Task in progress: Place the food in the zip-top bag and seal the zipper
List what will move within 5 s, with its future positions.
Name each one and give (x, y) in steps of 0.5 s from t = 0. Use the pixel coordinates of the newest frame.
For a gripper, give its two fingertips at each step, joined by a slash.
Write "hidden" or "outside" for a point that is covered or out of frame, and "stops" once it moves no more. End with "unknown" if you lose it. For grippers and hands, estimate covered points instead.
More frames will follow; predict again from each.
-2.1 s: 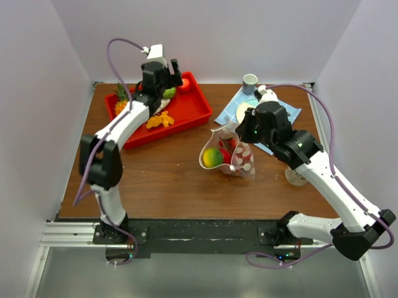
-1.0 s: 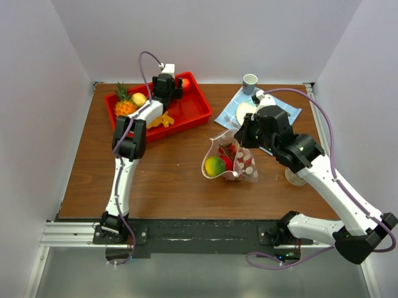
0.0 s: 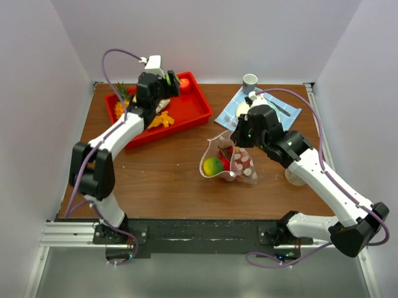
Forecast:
polka-dot zip-top bag: (228, 160) (225, 157) (223, 156) (217, 158) (211, 160) (208, 165) (208, 165) (208, 164) (208, 163) (202, 159) (200, 156)
bumpy green fruit: (172, 79) (190, 119) (204, 140) (210, 144) (215, 149) (204, 153) hidden hidden hidden (189, 150) (190, 150)
green-yellow mango: (213, 166) (207, 159) (204, 156) (197, 160) (190, 163) (189, 163) hidden hidden hidden (183, 165) (184, 162)
round crimson fruit: (224, 163) (221, 160) (220, 159) (214, 162) (208, 165) (200, 174) (200, 175) (200, 175) (200, 174) (201, 169) (203, 166)
robot's left gripper: (163, 83)/(178, 83) (186, 127)/(201, 132) (196, 139)/(211, 144) (202, 134)/(220, 140) (184, 111)/(200, 113) (164, 119)/(172, 118) (141, 146)/(148, 142) (153, 164)/(157, 161) (161, 165)/(165, 162) (162, 155)/(166, 153) (162, 151)/(168, 149)
robot's right gripper: (232, 137)/(232, 137) (225, 132)/(225, 132) (223, 130)/(223, 130) (223, 129)/(225, 129) (224, 127)/(224, 127) (203, 145)/(206, 144) (172, 160)/(182, 154) (172, 159)/(182, 150) (184, 152)/(184, 151) (193, 132)/(193, 132) (203, 128)/(203, 128)

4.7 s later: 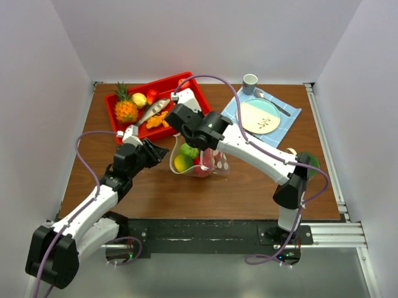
polka-dot zip-top bag: (199, 157) (200, 155) (203, 154) (202, 153) (199, 148) (200, 145) (200, 142) (199, 142) (201, 142) (221, 150) (211, 155)
bumpy green fruit: (189, 150) (191, 150) (193, 150) (193, 147) (193, 142) (195, 139) (194, 136) (190, 136) (192, 137) (212, 147) (200, 151)
green-yellow mango: (183, 163) (185, 161) (188, 161) (187, 158) (189, 147) (202, 143) (207, 141) (207, 142) (209, 143) (231, 142) (222, 148)
round crimson fruit: (202, 166) (203, 165) (206, 164) (205, 164) (197, 162) (196, 159) (195, 156) (193, 156) (194, 155) (224, 160) (210, 168)
robot's left gripper: (163, 152)/(167, 150) (165, 155)/(172, 153) (163, 159)/(171, 157) (167, 164)/(174, 163) (176, 149)/(176, 149) (189, 134)/(189, 134) (187, 129)/(187, 129) (186, 128)/(186, 128) (190, 129)/(190, 129) (163, 107)/(177, 104) (156, 80)/(169, 78)
robot's right gripper: (201, 128)/(201, 128) (202, 128)/(202, 128) (201, 128)/(201, 128) (202, 127)/(202, 127) (205, 133)/(205, 133) (214, 128)/(214, 128) (218, 127)/(218, 127) (218, 128)/(218, 128) (220, 128)/(220, 128) (224, 126)/(224, 126) (230, 132)/(230, 132)

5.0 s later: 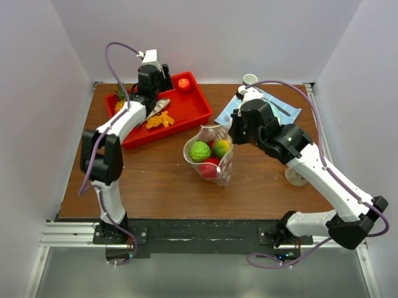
polka-dot zip-top bag: (211, 155) (227, 161) (226, 163) (220, 163) (218, 163) (217, 161) (211, 155) (206, 152) (204, 151) (204, 149) (210, 154)
bumpy green fruit: (200, 151) (217, 160) (216, 163) (210, 163) (209, 161) (209, 158) (202, 153) (198, 149) (196, 147) (196, 146) (201, 151)
glossy red-orange fruit: hidden hidden hidden hidden hidden hidden (185, 137) (188, 142) (193, 145) (199, 148) (205, 154)
green-yellow mango: (222, 148) (234, 151) (234, 153) (228, 155) (228, 155) (228, 153) (221, 148) (216, 145) (215, 145) (215, 143) (221, 146)
round crimson fruit: (210, 168) (231, 173) (230, 175) (223, 176) (220, 176) (219, 173) (211, 167) (205, 164) (203, 163) (204, 163) (213, 166)
robot's left gripper: (155, 80)/(169, 78) (151, 85)/(164, 84) (148, 89)/(160, 88) (149, 93)/(158, 92) (150, 88)/(158, 87) (157, 84)/(166, 83) (174, 112)/(182, 113) (184, 132)/(191, 133) (186, 130)/(201, 131) (162, 95)/(177, 95) (140, 80)/(155, 77)
robot's right gripper: (231, 131)/(231, 131) (230, 135)/(230, 135) (230, 138)/(230, 138) (230, 137)/(230, 137) (230, 138)/(230, 138) (224, 137)/(224, 137) (212, 129)/(212, 129) (205, 126)/(205, 126) (206, 126)/(206, 126) (215, 125)/(215, 125) (218, 129)/(218, 129)

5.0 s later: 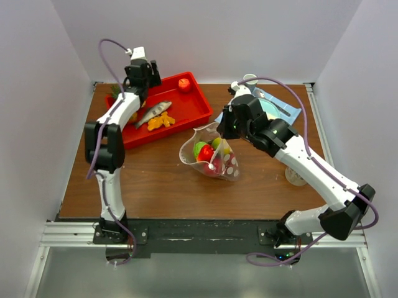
polka-dot zip-top bag: (210, 154) (210, 160) (208, 160) (208, 159) (207, 159) (203, 155) (201, 152) (200, 152) (198, 150) (200, 148) (199, 146)
bumpy green fruit: (201, 151) (200, 159) (199, 158) (199, 158) (198, 158) (196, 152) (192, 148) (191, 148) (189, 145) stops
glossy red-orange fruit: (205, 154) (206, 163) (204, 161) (203, 161) (202, 160) (198, 153) (194, 150) (192, 149) (188, 147) (192, 148) (192, 147)
yellow lemon: (137, 100) hidden hidden hidden hidden (168, 100) (184, 134) (193, 138) (197, 136) (200, 134) (199, 133)
green-yellow mango: (221, 147) (218, 152) (218, 152) (217, 152) (216, 152) (214, 148) (212, 145) (210, 146) (208, 144) stops
round crimson fruit: (213, 166) (211, 174) (210, 173) (210, 173) (209, 173) (205, 168) (200, 164) (197, 163) (194, 160) (200, 160) (201, 160)
robot's left gripper: (140, 80)/(155, 77) (133, 94)/(149, 92) (129, 96)/(147, 94) (134, 99)/(147, 97) (139, 93)/(153, 91) (159, 95)/(175, 96) (178, 131)/(191, 134) (187, 132)/(200, 135) (187, 128)/(205, 131) (187, 122)/(205, 124) (168, 124)/(177, 124)
robot's right gripper: (218, 129)/(218, 129) (217, 135)/(217, 135) (215, 136)/(215, 136) (214, 136)/(214, 136) (212, 135)/(212, 135) (208, 130)/(208, 130) (204, 126)/(204, 126) (201, 127)/(201, 127) (204, 125)/(204, 125) (207, 122)/(207, 122) (208, 122)/(208, 122)

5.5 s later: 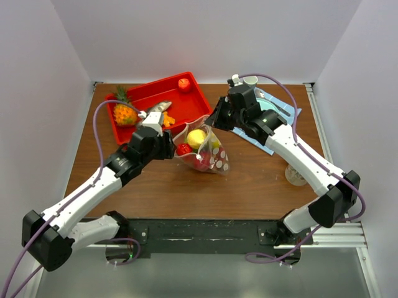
polka-dot zip-top bag: (201, 147) (197, 143) (196, 142) (200, 140) (223, 151) (225, 153) (219, 158) (224, 160) (219, 161) (220, 160) (216, 160)
bumpy green fruit: (192, 141) (186, 141) hidden (192, 137) (214, 144) (212, 152) (206, 155) (212, 158) (206, 159) (208, 157) (204, 158)
glossy red-orange fruit: (184, 150) (188, 148) (192, 142) (194, 146) (206, 156) (211, 167) (204, 168) (211, 172) (205, 173) (206, 171) (203, 172)
yellow lemon: (197, 139) (203, 145) (207, 143) (208, 144) (221, 151) (226, 156) (221, 159) (225, 161) (220, 162) (221, 161) (217, 161)
small red apple: (184, 84) (184, 84) (184, 84) (184, 84) (184, 84) (184, 84) (184, 84) (184, 84) (184, 84) (183, 86) (172, 84)
green-yellow mango: (212, 142) (202, 138) (204, 137) (205, 137) (235, 141) (230, 144) (225, 148) (230, 149) (224, 151) (227, 149) (221, 149)
round crimson fruit: (202, 161) (195, 160) (191, 156) (196, 158) (225, 164) (227, 170) (219, 174) (224, 175) (219, 178) (220, 176) (217, 176)
robot's left gripper: (164, 146)/(175, 147) (181, 141)/(181, 141) (189, 132)/(189, 132) (189, 135)/(190, 135) (170, 99)/(187, 99) (164, 70)/(181, 68) (171, 79)/(185, 77) (176, 82)/(188, 79) (178, 84)/(189, 81) (180, 88)/(189, 85) (169, 81)/(179, 79)
robot's right gripper: (207, 122)/(207, 122) (203, 128)/(203, 128) (208, 127)/(208, 127) (210, 124)/(210, 124) (224, 123)/(224, 123) (231, 125)/(231, 125) (230, 131)/(230, 131) (228, 134)/(228, 134) (228, 135)/(228, 135) (227, 134)/(227, 134) (223, 134)/(223, 134)

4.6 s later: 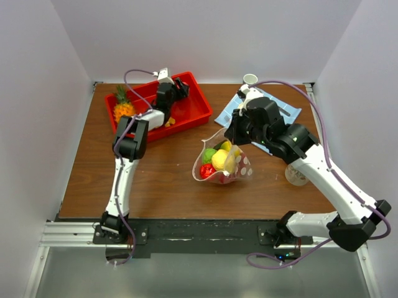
polka-dot zip-top bag: (222, 159) (214, 160) (210, 157) (201, 157) stops
bumpy green fruit: (210, 156) (202, 158) (200, 154) (193, 153) (192, 153) (192, 153) (192, 153) (192, 153) hidden hidden (198, 147)
glossy red-orange fruit: (208, 171) (201, 172) (195, 166) (187, 163) (184, 163) (184, 163) (184, 163) (184, 163) (186, 165) (188, 164) (184, 154)
yellow lemon: (222, 160) (215, 161) (210, 158) (202, 156) (200, 157) (200, 157) (200, 157) (200, 157) (203, 158) (204, 159) (201, 157)
small red apple: (182, 86) (169, 83) (171, 117) (167, 134) (174, 138) (181, 142) (187, 142) (189, 143) (194, 146) (197, 144) hidden
green-yellow mango: (229, 148) (218, 150) (219, 149) (212, 148) (210, 149) (210, 149) (210, 149) (210, 149) (211, 148) (214, 152) (215, 153)
round crimson fruit: (222, 174) (215, 176) (211, 172) (203, 171) (200, 172) (200, 172) (200, 172) (201, 172) (203, 172) (204, 174) (197, 170)
robot's left gripper: (178, 88)/(187, 86) (163, 83)/(174, 81) (162, 115)/(174, 118) (161, 131)/(172, 135) (169, 134)/(180, 137) (177, 139)/(187, 142) (183, 139)/(192, 142) (185, 140)/(194, 143) (190, 143)/(200, 147) (191, 140)/(202, 142) (184, 134)/(197, 137)
robot's right gripper: (226, 134)/(226, 134) (221, 133)/(221, 133) (216, 132)/(216, 132) (206, 133)/(206, 133) (204, 133)/(204, 133) (204, 133)/(204, 133) (204, 133)/(204, 133) (205, 133)/(205, 133) (206, 132)/(206, 132) (208, 135)/(208, 135) (206, 135)/(206, 135)

